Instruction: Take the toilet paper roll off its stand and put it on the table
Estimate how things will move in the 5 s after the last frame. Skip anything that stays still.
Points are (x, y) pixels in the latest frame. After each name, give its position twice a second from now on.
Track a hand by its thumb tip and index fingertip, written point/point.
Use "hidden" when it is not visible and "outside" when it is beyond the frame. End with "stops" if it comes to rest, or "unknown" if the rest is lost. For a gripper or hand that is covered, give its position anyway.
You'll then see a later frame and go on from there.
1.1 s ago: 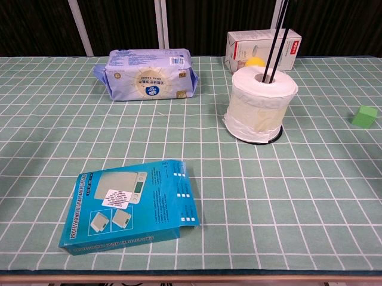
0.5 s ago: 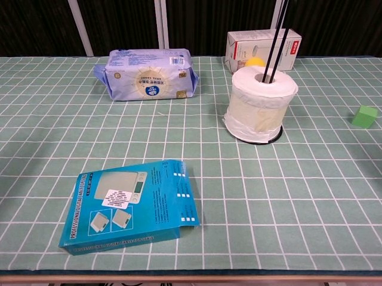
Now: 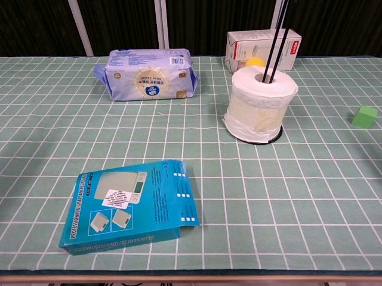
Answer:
white toilet paper roll: (260, 104) (260, 104) (260, 104) (260, 104) (258, 104) (250, 100) (249, 86) (254, 50) hidden hidden (381, 46)
black wire roll stand: (263, 88) (263, 88) (263, 88) (263, 88) (262, 88) (254, 87) (248, 85) (244, 83) (246, 81) stops
black five-fingered robot hand: outside outside (327, 114)/(338, 75) (284, 118)/(297, 81) (256, 119)/(268, 82) (245, 111)/(255, 78) (243, 94)/(253, 64) (249, 58)/(260, 29) outside outside outside

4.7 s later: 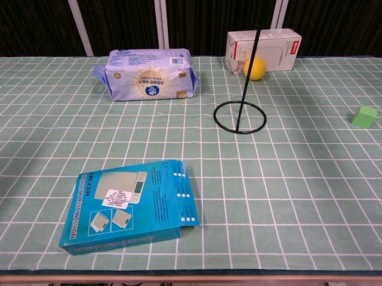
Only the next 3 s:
white toilet paper roll: hidden (381, 46) (334, 116) (295, 133) (289, 140) (285, 147) (285, 147)
black five-fingered robot hand: outside outside (343, 130)/(349, 83) (297, 149)/(301, 102) (304, 156)/(300, 104) (309, 161)/(299, 105) outside

